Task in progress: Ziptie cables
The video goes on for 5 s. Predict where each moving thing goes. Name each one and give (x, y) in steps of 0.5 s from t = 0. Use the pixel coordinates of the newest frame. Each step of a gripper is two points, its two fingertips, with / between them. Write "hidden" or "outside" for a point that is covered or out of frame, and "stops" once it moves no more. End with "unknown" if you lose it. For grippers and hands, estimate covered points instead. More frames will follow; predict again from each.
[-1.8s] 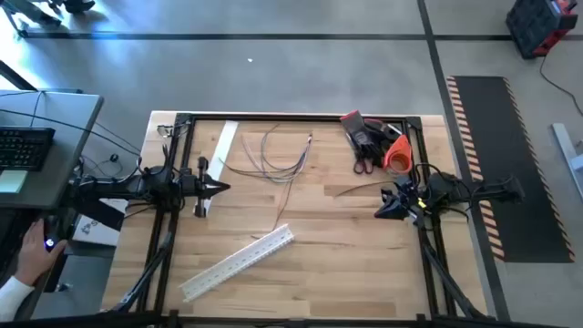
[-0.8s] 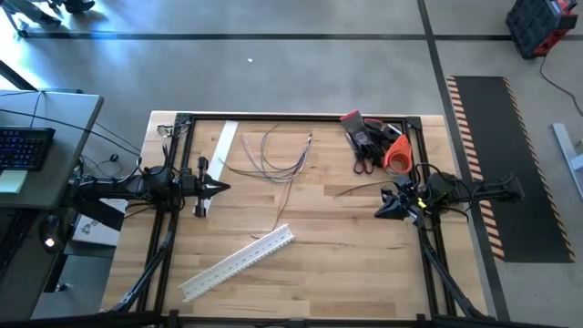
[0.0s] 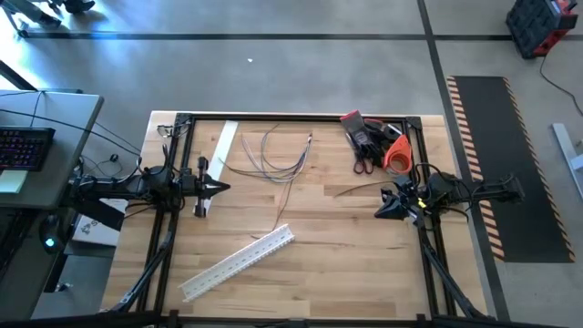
white slotted cable duct: (237, 263) (237, 263) (237, 263) (237, 263) (237, 263) (237, 259) (276, 235) (316, 210) (284, 229) (269, 251) (269, 251)
robot's left gripper: (230, 188)/(230, 188) (224, 188)/(224, 188) (235, 203)/(233, 210) (259, 239)/(258, 249) (260, 233)/(263, 241) (262, 237)/(262, 238) (295, 211)/(295, 211) (335, 199)/(335, 199) (307, 221)/(307, 221) (297, 241)/(297, 243) (276, 239)/(277, 249)

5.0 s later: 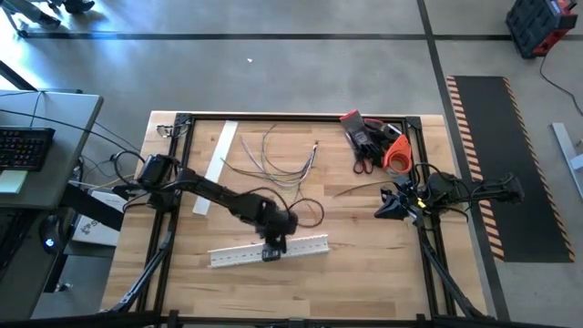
white slotted cable duct: (269, 251) (273, 253) (318, 241) (337, 245) (344, 245) (344, 244) (344, 244) (344, 244) (344, 244) (344, 244) (354, 249)
robot's left gripper: (276, 239)/(277, 249) (276, 245)/(276, 245) (317, 236)/(317, 236) (341, 240)/(341, 240) (342, 234)/(346, 235) (345, 228)/(348, 231) (312, 166)/(316, 172) (312, 144)/(318, 152) (310, 169)/(315, 178) (299, 247)/(296, 257) (339, 253)/(337, 259)

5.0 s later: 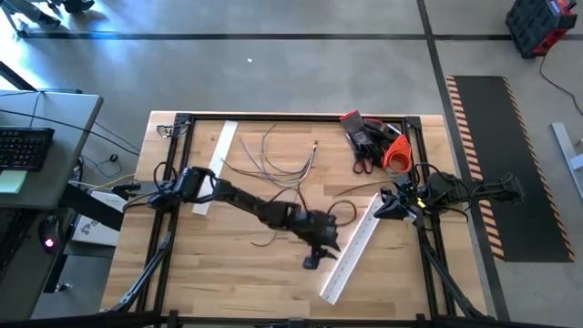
bundle of coloured wires: (282, 178) (282, 178) (282, 178) (282, 178) (282, 178) (282, 178) (288, 174) (281, 171) (260, 174) (247, 189) (242, 212)
robot's left gripper: (339, 253)/(337, 259) (329, 260)/(327, 265) (335, 248)/(335, 248) (319, 159)/(322, 166) (308, 144)/(314, 151) (308, 154)/(315, 162) (311, 162)/(311, 163) (319, 146)/(319, 146) (263, 160)/(263, 160) (266, 161)/(266, 161) (240, 191)/(240, 191)

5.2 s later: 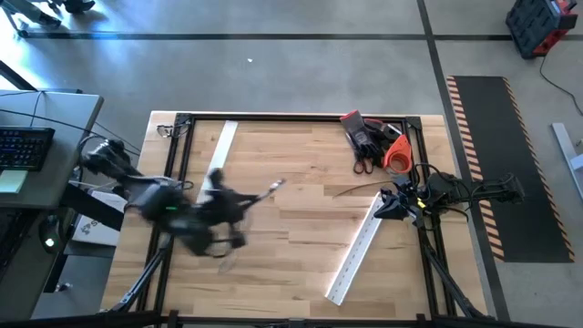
bundle of coloured wires: (240, 220) (266, 232) (276, 236) stops
black zip tie: (366, 186) (366, 186) (366, 186) (366, 186) (366, 186) (366, 186) (366, 186) (366, 186) (334, 198) (328, 200) (328, 200)
robot's left gripper: (262, 198)/(262, 198) (323, 227)/(323, 227) (328, 222)/(328, 230) (286, 224)/(288, 232) (286, 219)/(289, 226) (298, 198)/(300, 205) (297, 208)/(298, 214) (290, 208)/(291, 215) (270, 199)/(272, 206) (283, 206)/(284, 213) (286, 207)/(287, 214)
robot's right gripper: (374, 217)/(374, 217) (374, 217)/(374, 217) (374, 217)/(374, 217) (370, 203)/(370, 203) (364, 187)/(364, 187) (342, 192)/(343, 188) (337, 199)/(337, 195) (332, 197)/(332, 197) (294, 191)/(294, 191) (356, 194)/(354, 188) (364, 192)/(359, 187)

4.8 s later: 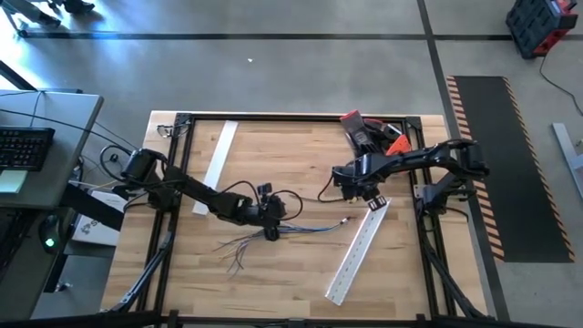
black zip tie: (328, 200) (328, 200) (315, 192) (301, 184) (299, 183) (299, 191) (299, 203) (296, 207) (292, 208) (289, 209) (296, 207)
robot's left gripper: (285, 206)/(286, 213) (286, 207)/(288, 214) (290, 207)/(291, 214) (303, 206)/(304, 213) (303, 213)/(303, 220) (303, 212)/(303, 219) (314, 207)/(313, 215) (316, 213)/(316, 214) (315, 218)/(315, 218) stops
robot's right gripper: (365, 192)/(362, 186) (370, 193)/(364, 189) (358, 192)/(358, 192) (337, 201)/(337, 200) (328, 209)/(326, 200) (323, 203)/(323, 203) (322, 212)/(322, 212) (322, 215)/(322, 215) (323, 222)/(322, 211) (318, 225)/(317, 218) (319, 225)/(319, 224)

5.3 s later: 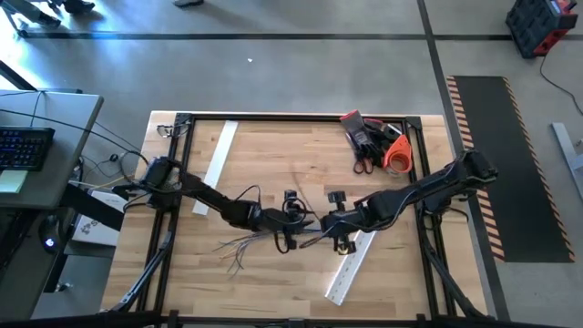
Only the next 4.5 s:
black zip tie: (308, 204) (313, 235) (333, 264) (334, 270) (327, 274) stops
robot's left gripper: (313, 214)/(313, 221) (288, 234)/(288, 245) (284, 237)/(283, 251) (281, 226)/(279, 242) (280, 222)/(281, 238) (277, 223)/(277, 238) (277, 224)/(277, 236) (280, 235)/(277, 249) (290, 232)/(287, 248) (279, 219)/(279, 237)
robot's right gripper: (327, 226)/(327, 226) (343, 268)/(343, 268) (360, 294)/(360, 294) (356, 301)/(356, 301) (353, 304)/(353, 304) stops

